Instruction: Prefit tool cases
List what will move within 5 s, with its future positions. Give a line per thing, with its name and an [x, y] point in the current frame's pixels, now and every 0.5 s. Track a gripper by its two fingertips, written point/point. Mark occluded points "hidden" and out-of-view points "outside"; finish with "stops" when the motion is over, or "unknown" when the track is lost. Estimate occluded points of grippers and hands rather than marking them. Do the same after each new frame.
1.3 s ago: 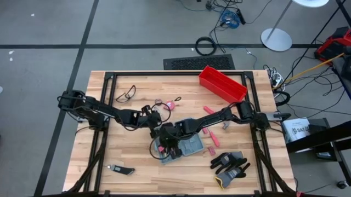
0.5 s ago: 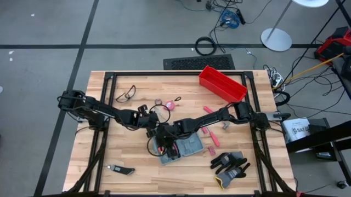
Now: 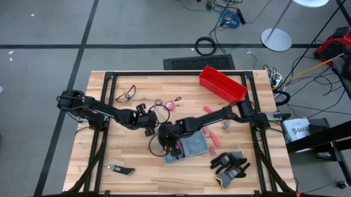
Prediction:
robot's left gripper: [153, 117]/[153, 117] [157, 101]/[157, 101] [157, 92]/[157, 92] [162, 106]/[162, 106] [165, 119]/[165, 119] [166, 124]/[166, 124] stops
robot's right gripper: [163, 144]/[163, 144] [176, 121]/[176, 121] [176, 103]/[176, 103] [180, 124]/[180, 124] [170, 129]/[170, 129] [164, 134]/[164, 134] [170, 143]/[170, 143] [169, 146]/[169, 146] [170, 146]/[170, 146] [169, 147]/[169, 147] [167, 139]/[167, 139]

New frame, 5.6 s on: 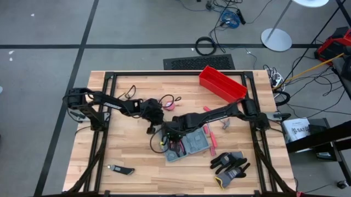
grey-blue tool case: [184, 140] [183, 141] [182, 142] [178, 145] [176, 147] [176, 148] [177, 146] [178, 143] [179, 140] [182, 139] [182, 139]
pink-handled pliers: [178, 144] [178, 146] [178, 146] hidden [169, 151] [169, 151] [170, 148] [170, 145] [171, 142] [174, 140] [174, 140]
hex key set in pink holder: hidden [167, 150] [168, 152] [163, 156] [159, 156] [159, 156] [160, 152] [160, 147] [161, 143] [164, 140] [165, 140]
robot's left gripper: [165, 124]/[165, 124] [164, 124]/[164, 124] [164, 123]/[164, 123] [165, 123]/[165, 123] [165, 122]/[165, 123] [165, 120]/[165, 120] [161, 117]/[161, 117] [159, 117]/[159, 117] [161, 107]/[161, 107] [155, 95]/[155, 95] [168, 101]/[168, 101]
robot's right gripper: [171, 138]/[171, 138] [172, 142]/[172, 142] [175, 150]/[175, 150] [168, 156]/[168, 156] [161, 154]/[161, 154] [159, 154]/[159, 154] [159, 141]/[159, 141] [161, 145]/[162, 144] [166, 142]/[167, 139] [177, 128]/[177, 125] [202, 127]/[204, 125]

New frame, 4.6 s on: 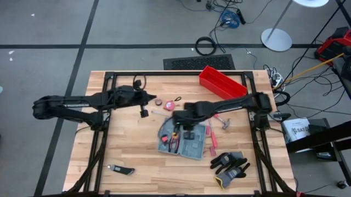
grey-blue tool case: [182, 139] [182, 139] [182, 139] [182, 139] [180, 139] [175, 140] [175, 141] [176, 141] [178, 135] [179, 134] [180, 132]
pink-handled pliers: [174, 140] [174, 140] [174, 140] [174, 140] [173, 140] [169, 143] [169, 144] [170, 143] [172, 139] [173, 137] [174, 135]
hex key set in pink holder: [165, 140] [165, 140] [165, 140] [165, 140] [163, 141] [159, 144] [159, 146] [159, 145] [162, 142] [163, 141] [164, 140]
robot's left gripper: [156, 96]/[156, 96] [172, 103]/[172, 103] [182, 110]/[182, 110] [180, 114]/[180, 114] [178, 112]/[178, 112] [174, 120]/[174, 120] [182, 122]/[182, 122] [185, 127]/[185, 127] [186, 116]/[186, 116] [187, 113]/[187, 113] [179, 109]/[179, 109]
robot's right gripper: [185, 125]/[185, 122] [202, 129]/[203, 127] [201, 122]/[203, 120] [201, 140]/[203, 138] [200, 151]/[201, 150] [201, 133]/[203, 131] [199, 126]/[201, 124] [199, 128]/[201, 126] [199, 128]/[201, 126] [200, 123]/[202, 121] [212, 121]/[214, 120]

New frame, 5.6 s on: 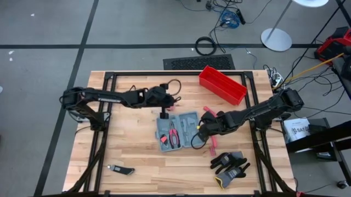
pink-handled screwdriver: [212, 135] [212, 135] [212, 135] [212, 135] [212, 135] [213, 135] [213, 135] [207, 132] [201, 130] stops
robot's left gripper: [176, 100]/[176, 100] [168, 92]/[168, 92] [162, 93]/[162, 93] [161, 95]/[161, 95] [162, 92]/[162, 92] [162, 92]/[162, 92] [161, 92]/[161, 92] [160, 90]/[160, 90] [156, 99]/[156, 99] stops
robot's right gripper: [204, 127]/[206, 125] [201, 126]/[206, 121] [201, 119]/[205, 115] [211, 119]/[215, 115] [213, 137]/[218, 134] [213, 139]/[218, 136] [212, 141]/[215, 139] [207, 135]/[209, 134] [194, 134]/[196, 134] [196, 133]/[198, 133] [198, 134]/[200, 134]

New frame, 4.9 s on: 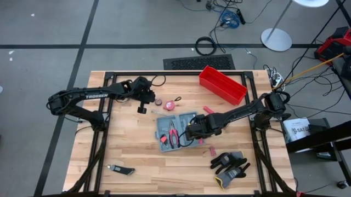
robot's right gripper: [197, 135]/[200, 134] [197, 131]/[199, 130] [197, 134]/[199, 133] [198, 133]/[200, 132] [197, 133]/[201, 132] [197, 127]/[199, 126] [204, 118]/[204, 118] [196, 131]/[196, 131] [198, 131]/[198, 131] [198, 132]/[198, 132] [198, 122]/[198, 122]

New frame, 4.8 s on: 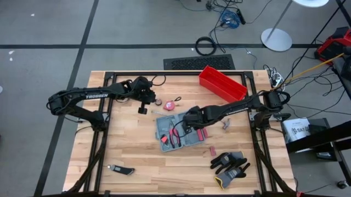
pink-handled hammer: [217, 117] [217, 117] [217, 117] [216, 118] [215, 110] [211, 105] [211, 106] [212, 110] stops
robot's right gripper: [195, 125]/[195, 125] [213, 117]/[214, 117] [209, 115]/[215, 112] [211, 117]/[212, 115] [215, 108]/[216, 106] [211, 98]/[211, 98] [198, 98]/[199, 97] [207, 118]/[207, 118] [203, 113]/[203, 113] [206, 114]/[206, 114] [208, 119]/[209, 119]

